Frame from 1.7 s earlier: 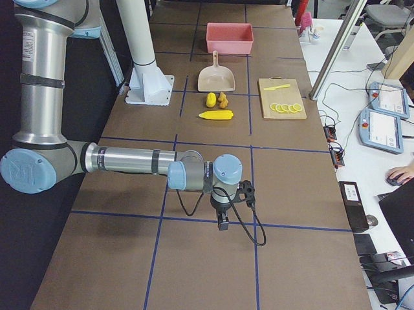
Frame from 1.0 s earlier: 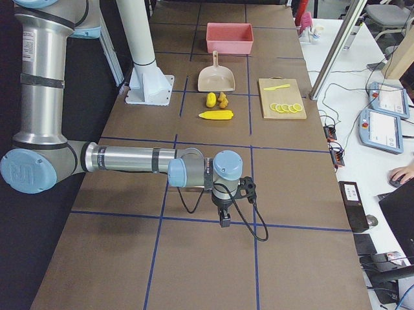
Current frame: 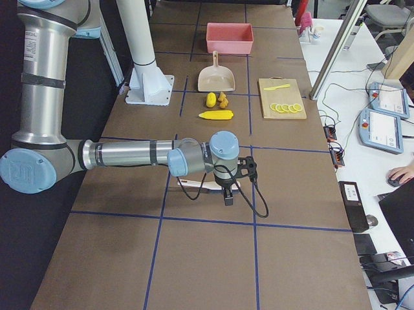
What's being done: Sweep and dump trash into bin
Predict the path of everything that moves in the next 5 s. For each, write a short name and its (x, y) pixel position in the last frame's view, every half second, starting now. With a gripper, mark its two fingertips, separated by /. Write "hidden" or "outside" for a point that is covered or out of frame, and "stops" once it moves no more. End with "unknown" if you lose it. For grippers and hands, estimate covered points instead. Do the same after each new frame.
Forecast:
hand brush with black bristles: (213, 186) (213, 186) (213, 186) (213, 186) (213, 185) (213, 183) (214, 181) (220, 172) stops
robot's left gripper: outside outside outside outside outside outside outside outside/(236, 2) (248, 11)/(239, 15) (244, 31)/(233, 33) (236, 45)/(224, 46)
robot's right gripper: (224, 181)/(228, 202) (218, 158)/(220, 176) (206, 166)/(207, 184) (200, 178)/(201, 196) (198, 180)/(199, 196) (197, 186)/(197, 191) (199, 181)/(199, 186) (204, 173)/(204, 177) stops

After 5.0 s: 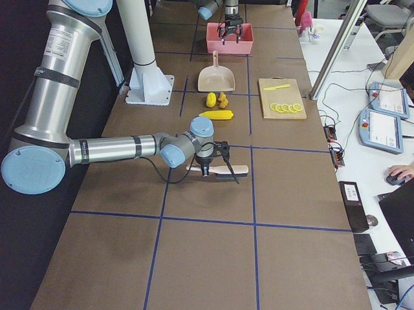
robot's left gripper: (236, 45)/(223, 47) (228, 52)/(216, 53) (223, 58)/(210, 59) (220, 62)/(207, 62) (217, 65)/(205, 66) (216, 68)/(205, 68) (215, 68)/(211, 68) (221, 64)/(217, 64) (224, 63)/(220, 63) (223, 64)/(219, 64) (224, 66)/(219, 66)

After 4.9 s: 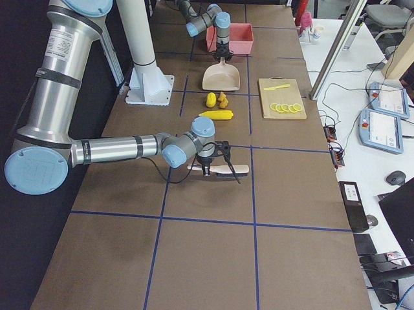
hand brush with black bristles: (222, 170) (222, 170) (222, 169) (221, 165) (220, 157) (217, 147) (215, 137) (213, 128) (212, 120) (211, 112) (211, 105)
yellow corn cob: (217, 115) (217, 115) (217, 115) (217, 115) (217, 115) (217, 115) (217, 115) (217, 113) (217, 110) (217, 106) (217, 101)
robot's right gripper: (206, 170)/(207, 175) (206, 170)/(207, 175) (206, 170)/(207, 175) (206, 167)/(206, 172) (205, 153)/(205, 158) (203, 142)/(203, 146) (199, 132)/(198, 136) (199, 123)/(199, 127) (198, 115)/(198, 119) (198, 110)/(198, 113) (199, 102)/(198, 105)

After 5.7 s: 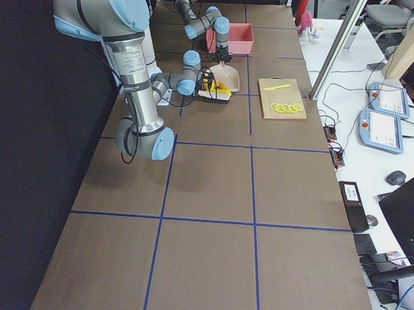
hand brush with black bristles: (210, 96) (210, 91) (209, 89) (209, 87) (209, 86) (209, 84) (209, 83) stops
yellow corn cob: (216, 92) (217, 88) (217, 85) (216, 83) (216, 81) stops
small yellow oval vegetable: (208, 83) (211, 81) (213, 78) (213, 77) (214, 75) (215, 74) stops
brown ginger root: (220, 86) (221, 83) (222, 80) (224, 79) (226, 78) stops
robot's right gripper: (197, 93)/(197, 97) (198, 88)/(198, 91) (197, 86)/(197, 90) (197, 85)/(197, 89) (198, 84)/(197, 87) (198, 82)/(197, 85) (198, 80)/(197, 83) stops

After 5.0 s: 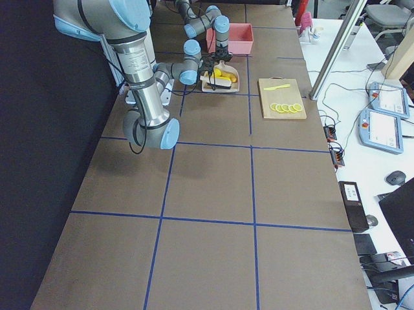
hand brush with black bristles: (212, 81) (210, 83) (209, 84) (208, 85) (208, 88) (209, 91) (210, 94) stops
beige dustpan: (221, 77) (221, 77) (221, 77) (221, 77) (222, 76) (225, 71) (229, 61) (232, 49) (233, 38) (234, 26) (236, 18)
yellow corn cob: (218, 79) (218, 80) (218, 80) (217, 80) (218, 80) (222, 75) (226, 65) (228, 53) (229, 42) (231, 30) (233, 23)
small yellow oval vegetable: (217, 72) (216, 73) (216, 74) (216, 74) (217, 74) (220, 69) (222, 59) (224, 47) (226, 36) (228, 24) (230, 16)
brown ginger root: (229, 77) (229, 77) (229, 77) (229, 77) (230, 76) (233, 71) (237, 62) (239, 50) (241, 39) (242, 28) (244, 21)
robot's left gripper: (223, 67)/(219, 67) (223, 67)/(219, 67) (223, 67)/(219, 67) (223, 67)/(219, 67) (223, 66)/(219, 66) (226, 63)/(221, 63) (228, 54)/(224, 54) (229, 42)/(225, 42) (236, 27)/(232, 27) (237, 16)/(233, 16) (238, 15)/(234, 15)
robot's right gripper: (200, 79)/(199, 82) (199, 79)/(199, 82) (198, 80)/(198, 83) (197, 82)/(196, 86) (196, 87)/(195, 90) (197, 91)/(196, 94) (197, 92)/(197, 95) (198, 94)/(197, 97) stops

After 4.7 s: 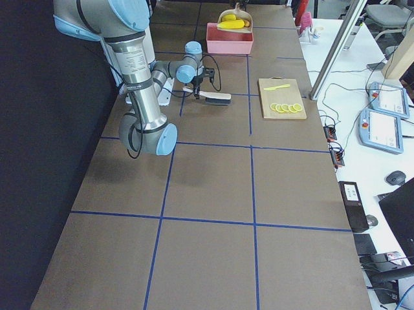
beige dustpan: (235, 20) (237, 16) (238, 13) (237, 12) (236, 11) (235, 10) (235, 11) (234, 11) (236, 11) (236, 16) (235, 27)
small yellow oval vegetable: (229, 18) (231, 15) (232, 14) (231, 16) (231, 17) (233, 22) (237, 31) (242, 40) stops
robot's left gripper: (237, 15)/(233, 14) (239, 14)/(235, 13) (242, 7)/(238, 7) outside outside outside outside outside (238, 0)/(234, 0) (237, 6)/(232, 6) (230, 24)/(226, 25)

